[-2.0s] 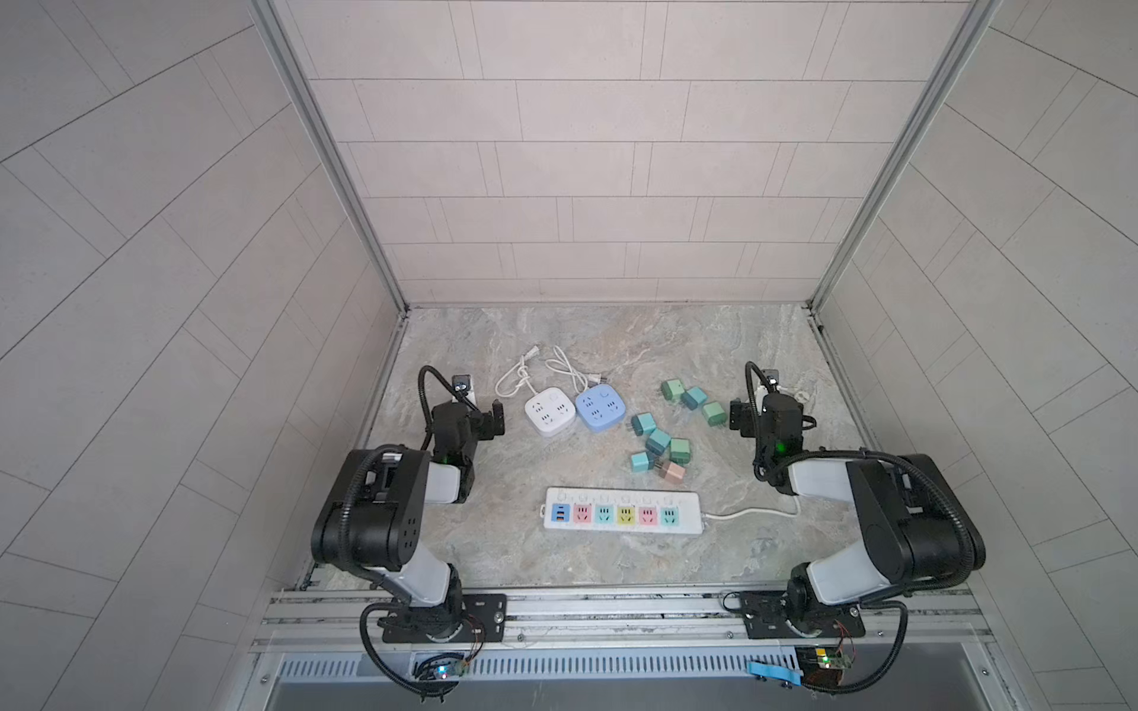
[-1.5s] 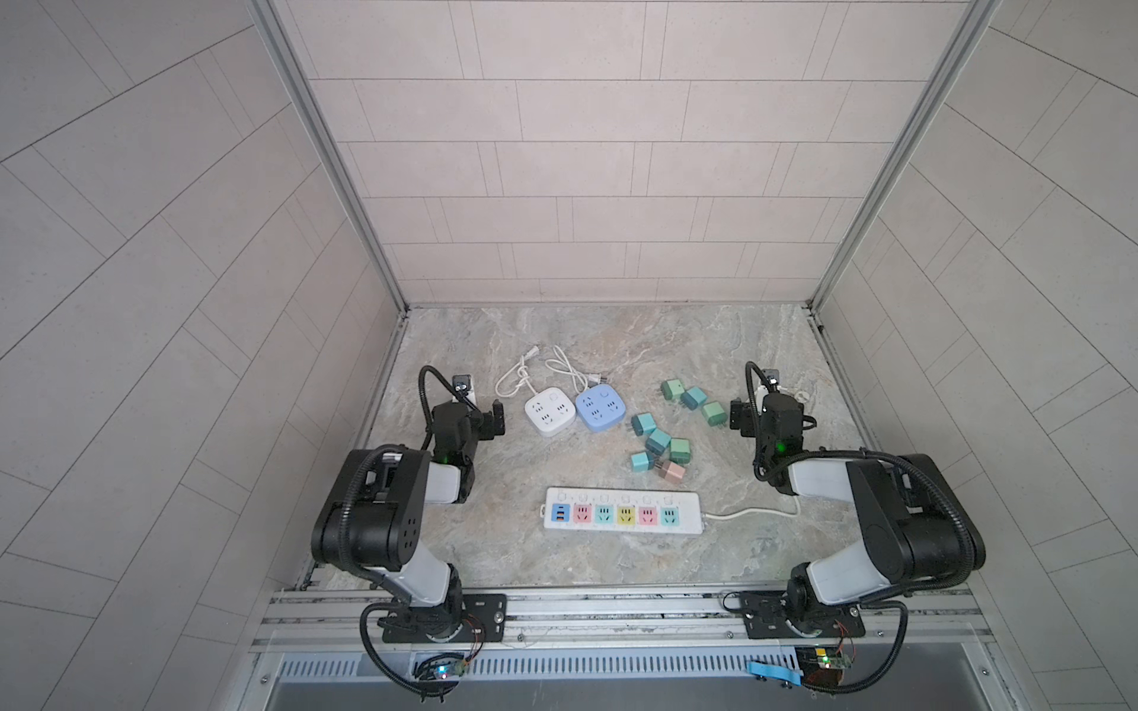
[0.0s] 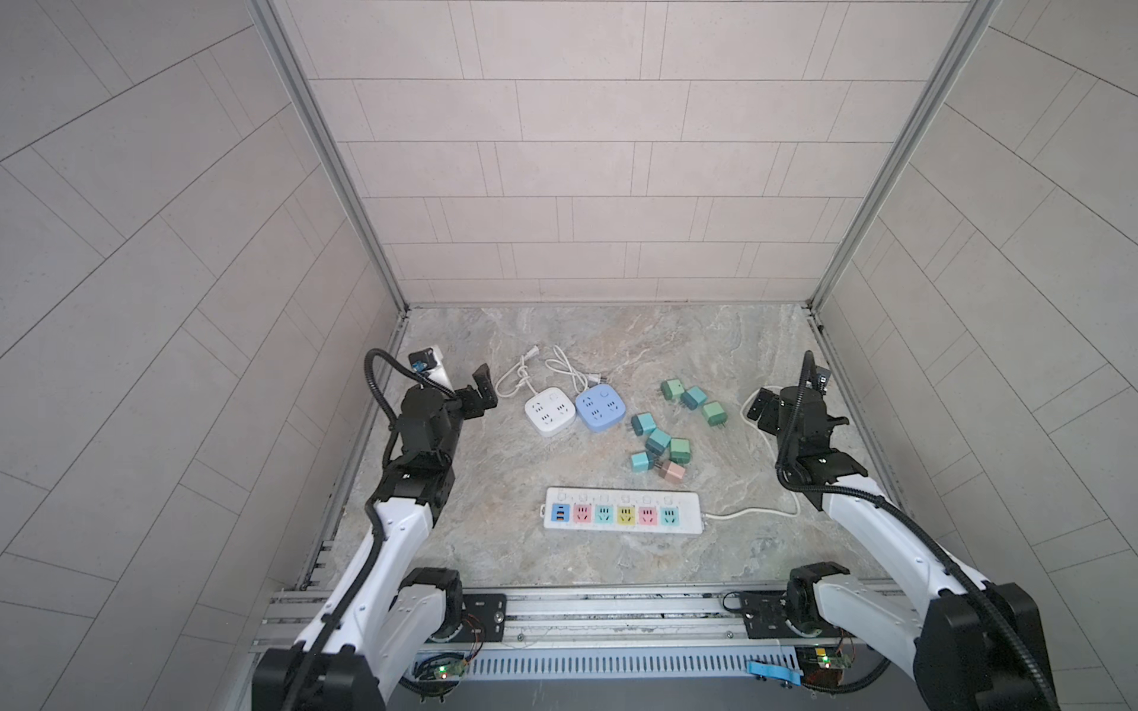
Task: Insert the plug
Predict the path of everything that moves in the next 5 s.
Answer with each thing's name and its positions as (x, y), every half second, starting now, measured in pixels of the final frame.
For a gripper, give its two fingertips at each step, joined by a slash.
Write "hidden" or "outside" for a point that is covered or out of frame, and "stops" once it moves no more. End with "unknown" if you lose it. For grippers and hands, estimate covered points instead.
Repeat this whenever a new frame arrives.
left gripper: (484, 364)/(432, 370) (510, 383)/(468, 392) (502, 400)/(465, 401) (500, 420)/(464, 421) (500, 421)/(462, 425) stops
right gripper: (761, 389)/(816, 393) (744, 403)/(789, 409) (698, 448)/(734, 443) (678, 461)/(710, 451) (671, 468)/(699, 455) (665, 475)/(687, 460) (665, 478)/(688, 462) (668, 481)/(692, 463) (658, 485)/(685, 471) (648, 484)/(675, 470) (635, 479)/(664, 465)

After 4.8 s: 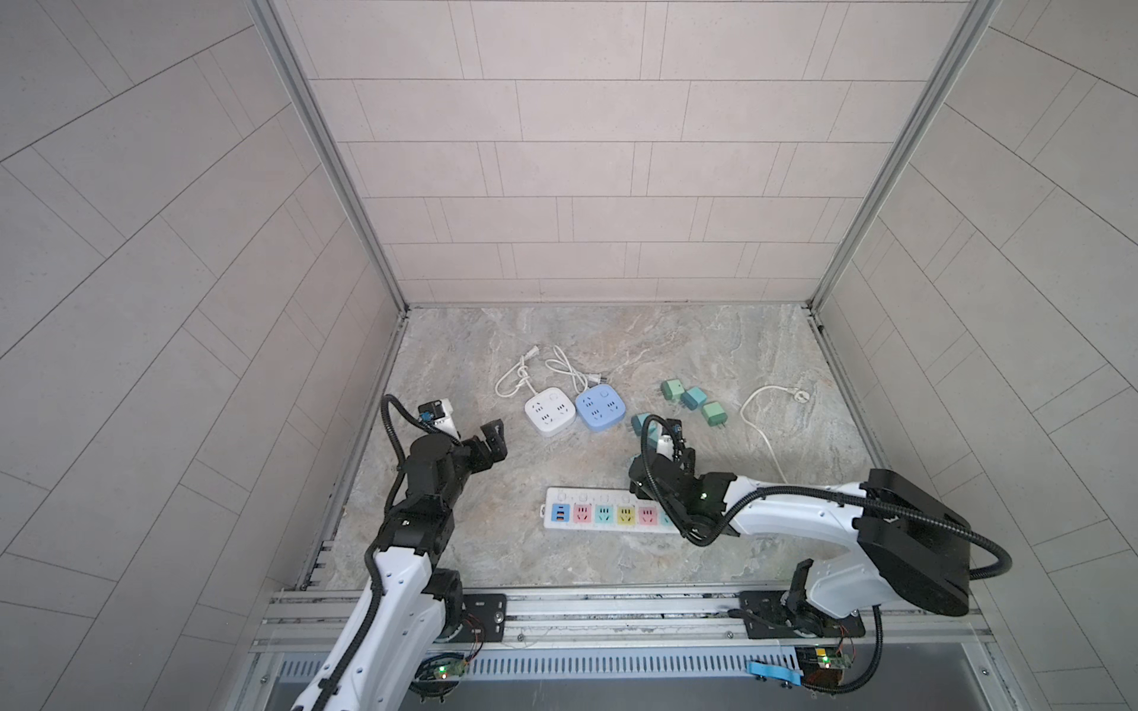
right gripper: (633, 480)/(662, 466) (638, 478)/(667, 464) (631, 473)/(659, 458) (625, 467)/(652, 452) (621, 462)/(647, 447) (614, 472)/(642, 457) (608, 486)/(636, 470) (608, 485)/(636, 469) (611, 476)/(638, 459) (614, 469)/(640, 451) (615, 460)/(637, 446)

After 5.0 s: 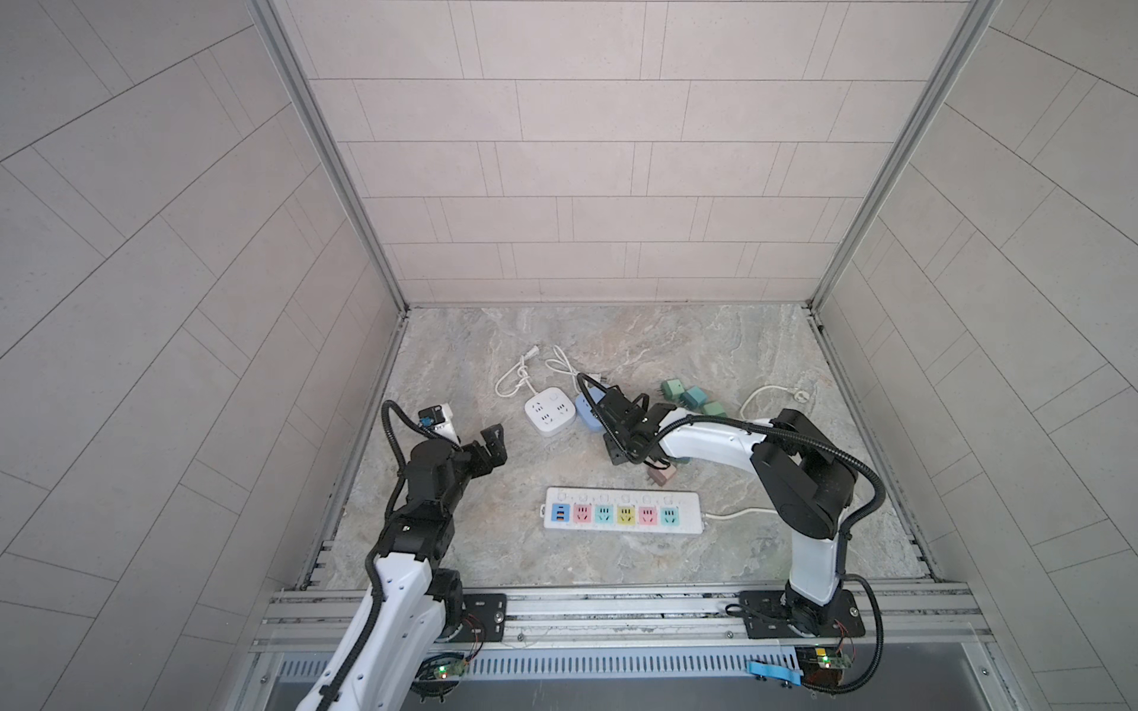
teal plug adapter: hidden hidden (656, 425) (657, 433) (653, 459) (645, 481) (638, 496) (635, 495) (631, 495) stops
left gripper: (500, 425)/(461, 432) (500, 425)/(461, 432) (506, 405)/(469, 416) (567, 406)/(535, 389) (615, 459)/(598, 415) (631, 495)/(624, 448) (639, 508)/(636, 467) (636, 506)/(634, 473) (632, 504)/(632, 480) (627, 502)/(630, 483) (622, 501)/(626, 482)
right gripper: (615, 460)/(637, 446) (619, 464)/(635, 450) (641, 443)/(656, 424) (649, 443)/(666, 423) (645, 469)/(661, 448) (641, 492)/(651, 471) (638, 506)/(643, 485) (635, 505)/(641, 484) (631, 504)/(638, 484) (630, 503)/(639, 480) (631, 504)/(645, 470)

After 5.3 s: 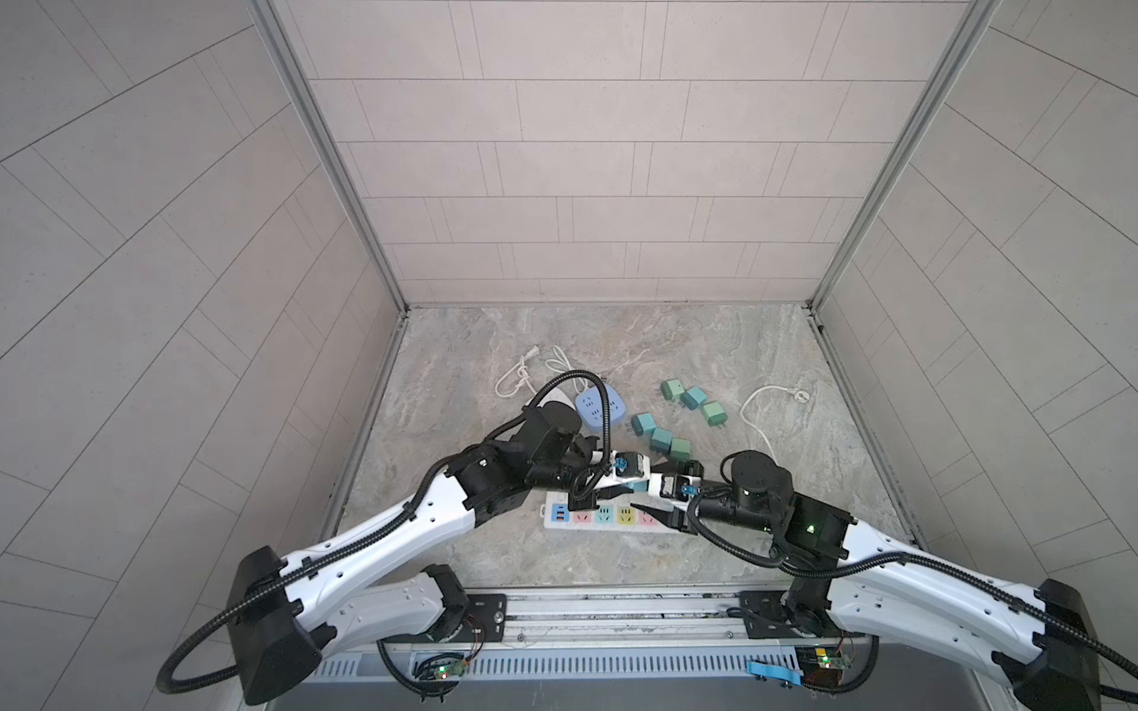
teal plug adapter: (621, 492) hidden hidden hidden hidden (676, 510) (676, 510) (673, 511) (672, 512) (673, 512) hidden
left gripper: (619, 499)/(624, 482) (589, 482)/(592, 466) (621, 491)/(622, 475) (656, 501)/(656, 485) (672, 509)/(672, 493) (676, 514)/(676, 498) stops
right gripper: (631, 505)/(649, 464) (669, 451)/(704, 423) (756, 423)/(802, 426) (786, 437)/(836, 449) stops

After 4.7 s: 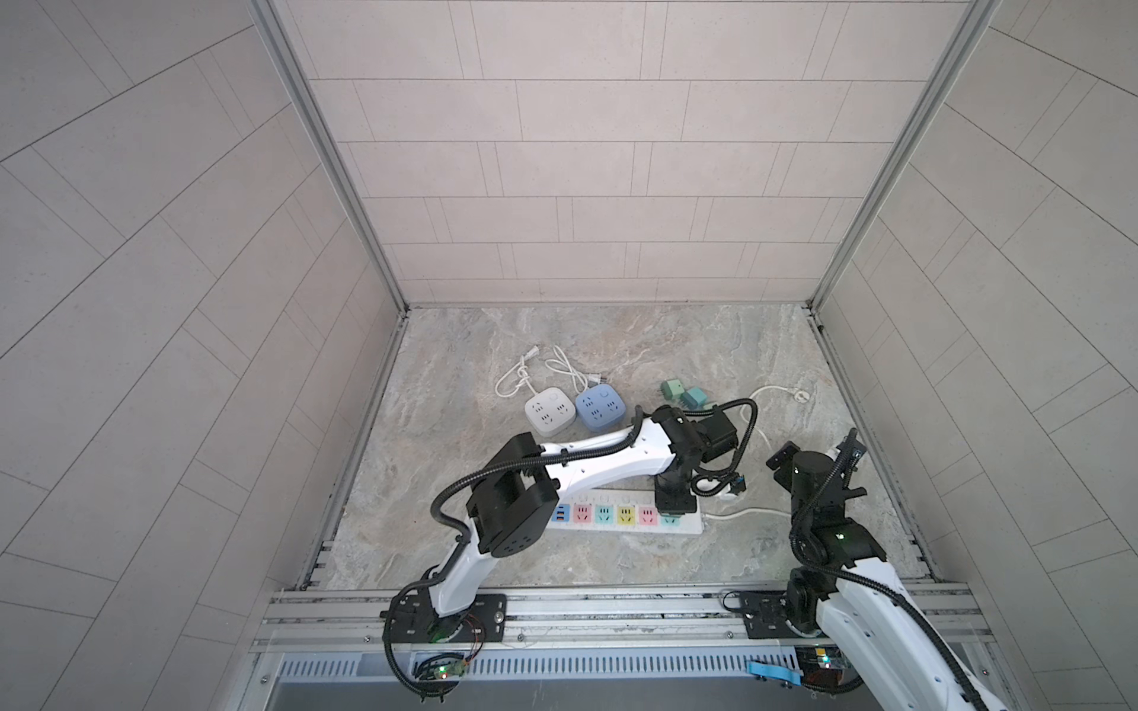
left gripper: (674, 517)/(674, 501) (672, 520)/(672, 503) (671, 526)/(671, 500) (657, 501)/(663, 471) (596, 434)/(580, 421) (570, 418)/(534, 420) stops
right gripper: (788, 441)/(837, 450) (788, 441)/(837, 450) (788, 441)/(837, 450) (786, 441)/(837, 450) (781, 441)/(832, 447) (753, 425)/(801, 425) (693, 438)/(733, 429) (657, 466)/(687, 452) (638, 476)/(666, 461) (632, 477)/(657, 462) (635, 483)/(655, 466)

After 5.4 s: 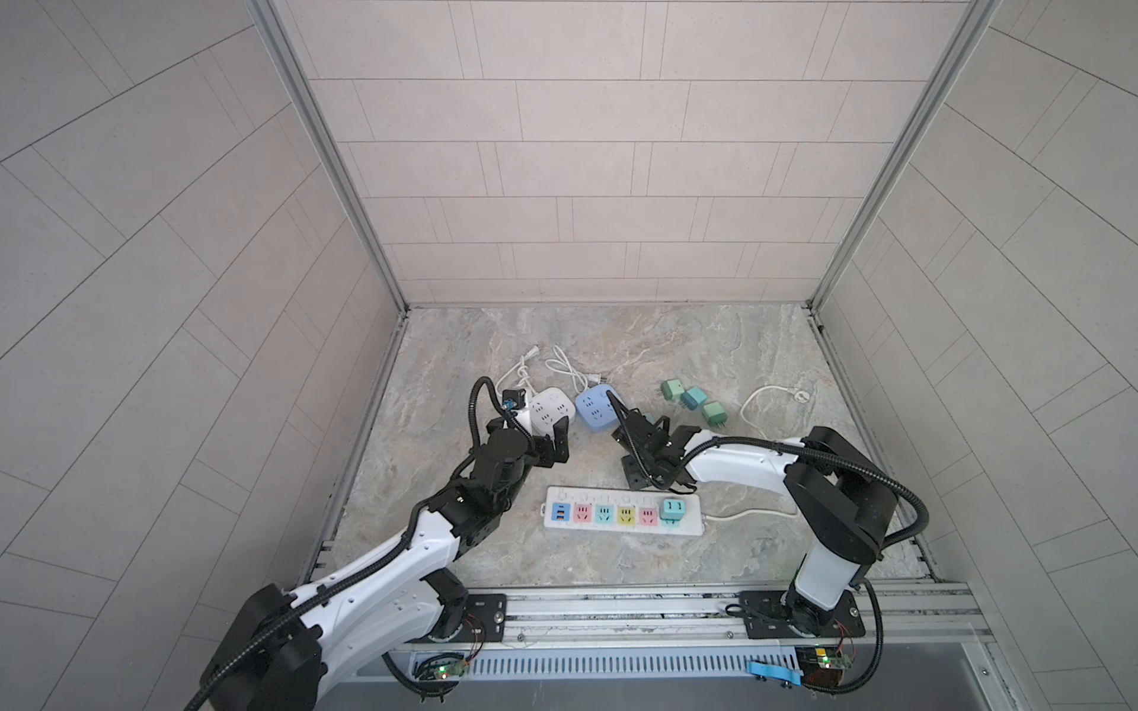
pink plug adapter: hidden hidden hidden (664, 428) (670, 443) (659, 457) (654, 457) (647, 451) (644, 451) (642, 450) (642, 428)
left gripper: (565, 419)/(528, 423) (565, 418)/(528, 423) (571, 418)/(534, 424) (590, 421)/(553, 426) (614, 433)/(582, 430) (641, 454)/(616, 430) (650, 463)/(632, 438) (647, 465)/(635, 439) (648, 463)/(635, 440) (649, 460)/(635, 441) (649, 437)/(633, 419)
right gripper: (637, 483)/(653, 467) (638, 485)/(654, 469) (643, 471)/(659, 454) (656, 438)/(673, 419) (663, 453)/(680, 433) (654, 468)/(668, 447) (649, 468)/(663, 449) (642, 464)/(655, 443) (643, 473)/(660, 437) (644, 482)/(665, 430) (670, 466)/(708, 425)

